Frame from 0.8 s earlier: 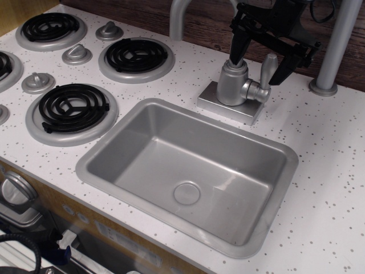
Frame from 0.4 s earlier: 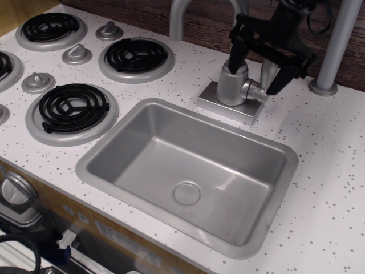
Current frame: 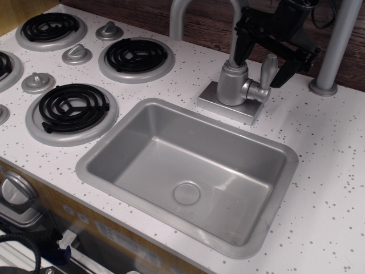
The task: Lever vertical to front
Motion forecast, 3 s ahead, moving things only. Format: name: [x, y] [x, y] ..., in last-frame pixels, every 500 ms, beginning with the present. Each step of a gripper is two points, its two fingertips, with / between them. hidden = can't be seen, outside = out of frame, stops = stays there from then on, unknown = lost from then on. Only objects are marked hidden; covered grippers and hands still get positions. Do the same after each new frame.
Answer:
silver faucet lever: [266, 78] [266, 78] [266, 78] [263, 83] [258, 92] [257, 99] [256, 103]
black robot gripper: [238, 64]/[274, 87] [250, 63]/[282, 85] [257, 64]/[281, 79] [253, 75]/[271, 85] [246, 91]/[265, 99] [243, 103]/[261, 111] [241, 111]/[259, 118]

